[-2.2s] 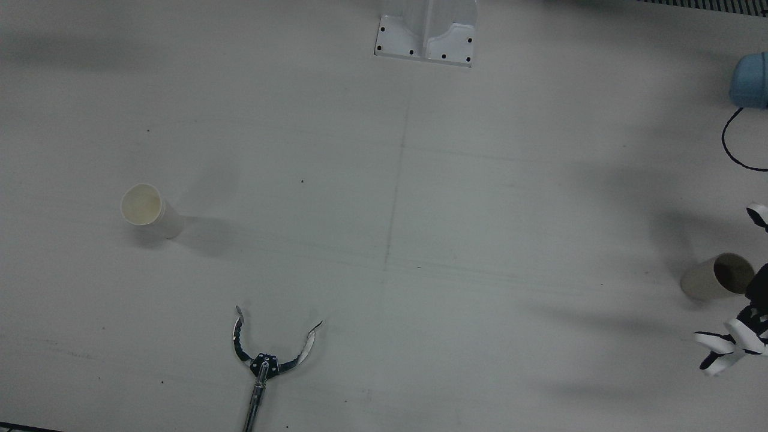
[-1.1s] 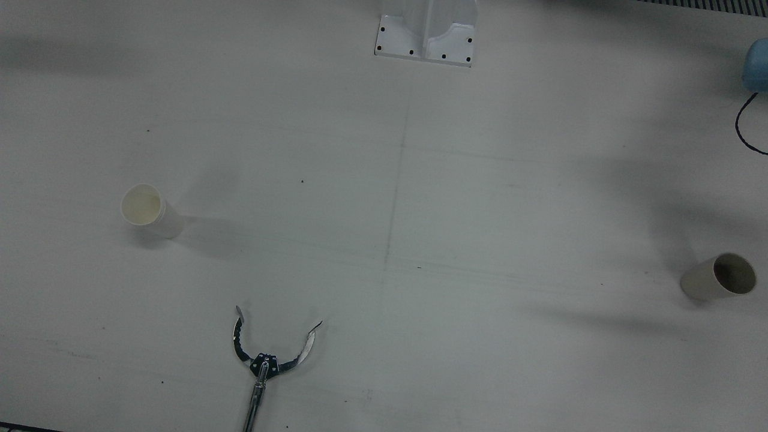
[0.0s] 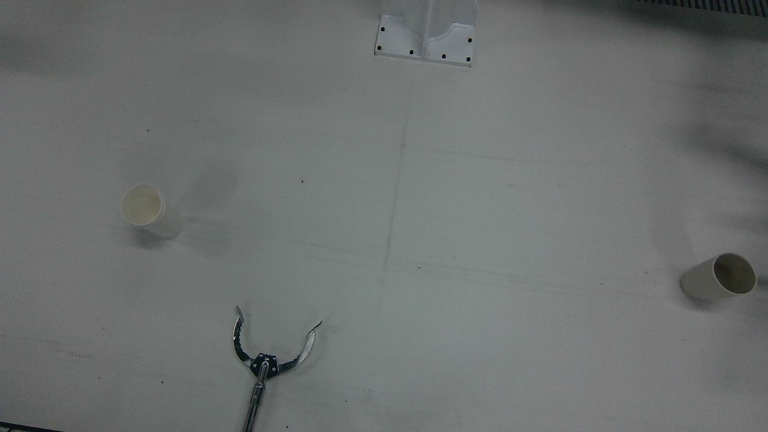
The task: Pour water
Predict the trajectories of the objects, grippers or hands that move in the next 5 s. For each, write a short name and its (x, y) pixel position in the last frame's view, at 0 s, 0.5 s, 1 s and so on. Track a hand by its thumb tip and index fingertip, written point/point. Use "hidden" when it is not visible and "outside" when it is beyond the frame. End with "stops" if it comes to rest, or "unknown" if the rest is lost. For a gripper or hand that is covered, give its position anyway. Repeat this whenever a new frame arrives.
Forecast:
right robot hand: outside outside outside (745, 220)/(767, 319) (711, 233)/(750, 335) (700, 241)/(739, 341) (700, 245)/(731, 340) (700, 250)/(723, 340) (699, 252)/(712, 322) (700, 251)/(708, 304) (703, 250)/(710, 289)

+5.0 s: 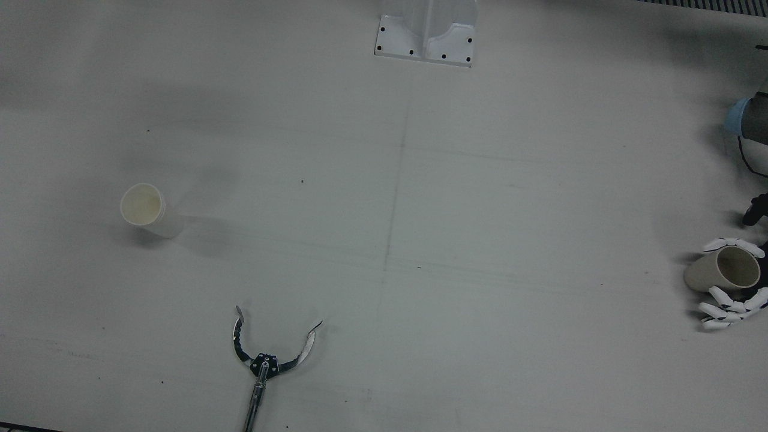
beige cup: (722, 271) (725, 271) (724, 272) (722, 265) (724, 260) (731, 259) (738, 258) (742, 259) (746, 260) (749, 259) (752, 258)
left robot hand: outside outside outside outside outside outside (46, 162)/(2, 250) (86, 165)/(31, 252) (126, 167)/(59, 254) (142, 170)/(74, 254) (153, 172)/(85, 254)
right robot hand: (703, 250)/(710, 289) (705, 252)/(709, 288) (706, 252)/(707, 290) (702, 243)/(705, 285) (702, 236)/(708, 281) (710, 236)/(718, 281) (718, 235)/(727, 281) (720, 237)/(731, 282) (723, 240)/(734, 283) (726, 239)/(737, 282) (729, 237)/(740, 280)

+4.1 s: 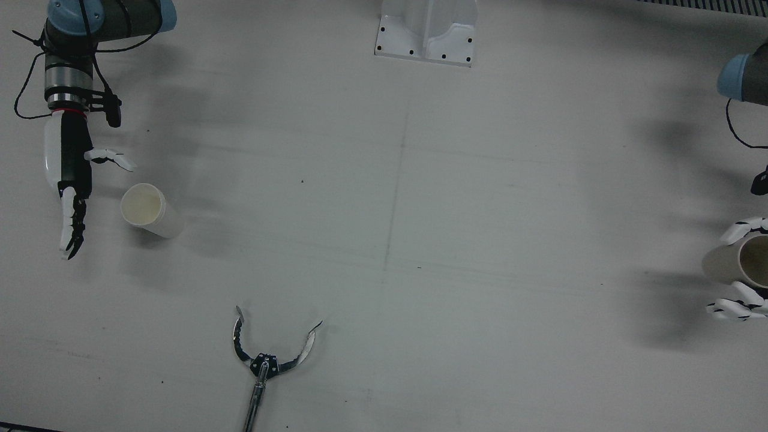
left robot hand: (133, 168)/(65, 254) (144, 170)/(76, 254) (155, 172)/(87, 254) (166, 174)/(97, 254) (168, 175)/(98, 253) (170, 176)/(98, 252) (163, 178)/(88, 253) (153, 182)/(73, 257) (160, 190)/(81, 267) (168, 197)/(89, 275) (177, 197)/(99, 275)

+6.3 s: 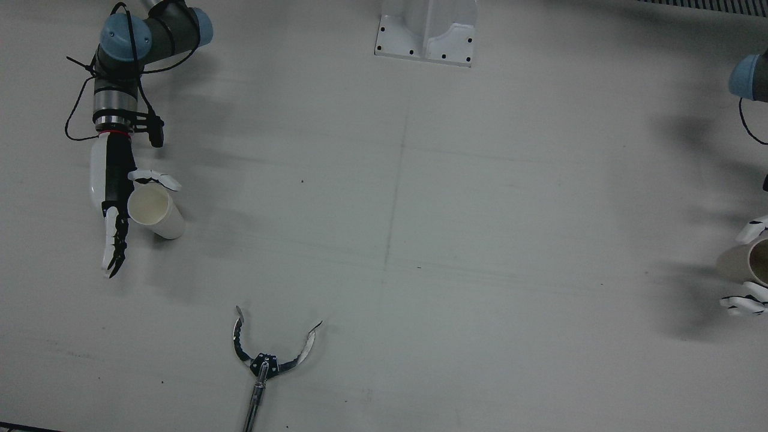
white paper cup stack: (156, 210) (158, 210) (159, 210) (157, 211) (155, 212) (145, 208) (130, 202) (116, 196) (119, 194) (129, 193) (159, 187)
beige cup: (757, 262) (757, 262) (757, 262) (758, 262) (758, 262) (750, 259) (738, 254) (726, 250) (635, 224) (514, 189) (415, 162)
left robot hand: (180, 188)/(106, 271) (186, 188)/(113, 269) (189, 188)/(122, 266) (182, 194)/(134, 256) (174, 200)/(145, 246) (165, 196)/(143, 237) (156, 189)/(135, 230) (147, 181)/(126, 223) (154, 178)/(133, 219) (167, 178)/(147, 218) (198, 171)/(180, 210)
right robot hand: (738, 240)/(745, 284) (739, 240)/(745, 284) (739, 240)/(745, 284) (739, 240)/(746, 284) (739, 240)/(746, 284) (730, 236)/(735, 281) (716, 231)/(719, 276) (702, 225)/(703, 270) (617, 198)/(611, 242) (503, 163)/(488, 205) (411, 135)/(389, 175)

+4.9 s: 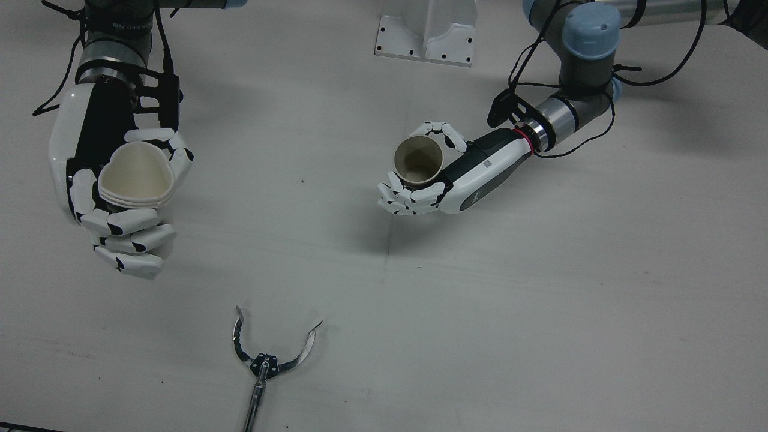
white paper cup stack: (137, 192) (240, 167) (294, 134) (307, 113) (306, 112) (306, 110) (244, 109) (182, 108) (105, 127) (64, 168) (120, 215)
beige cup: (418, 162) (407, 161) (403, 161) (404, 162) (405, 163) (407, 163) (457, 195) (508, 227) (615, 260) (724, 282) hidden
left robot hand: (178, 178)/(157, 216) (273, 145)/(264, 185) (325, 107)/(326, 145) (336, 83)/(346, 121) (333, 76)/(349, 118) (329, 68)/(353, 115) (276, 78)/(282, 128) (223, 87)/(211, 140) (147, 113)/(118, 181) (82, 150)/(39, 234) (83, 176)/(32, 250)
right robot hand: (413, 136)/(391, 175) (406, 133)/(380, 173) (404, 133)/(376, 173) (405, 133)/(376, 174) (406, 133)/(377, 175) (407, 133)/(378, 176) (451, 165)/(429, 209) (496, 197)/(481, 241) (597, 232)/(592, 278) (701, 256)/(706, 305) outside

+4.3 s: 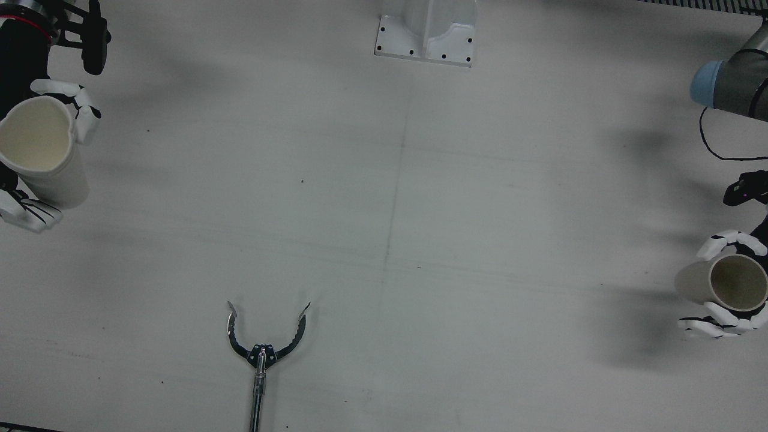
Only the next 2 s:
white paper cup stack: (44, 151) (100, 199) (150, 229) (169, 183) (189, 137)
left robot hand: (82, 140)/(42, 228) (83, 167)/(35, 244) (85, 188)/(30, 257) (93, 183)/(39, 254) (101, 178)/(48, 250)

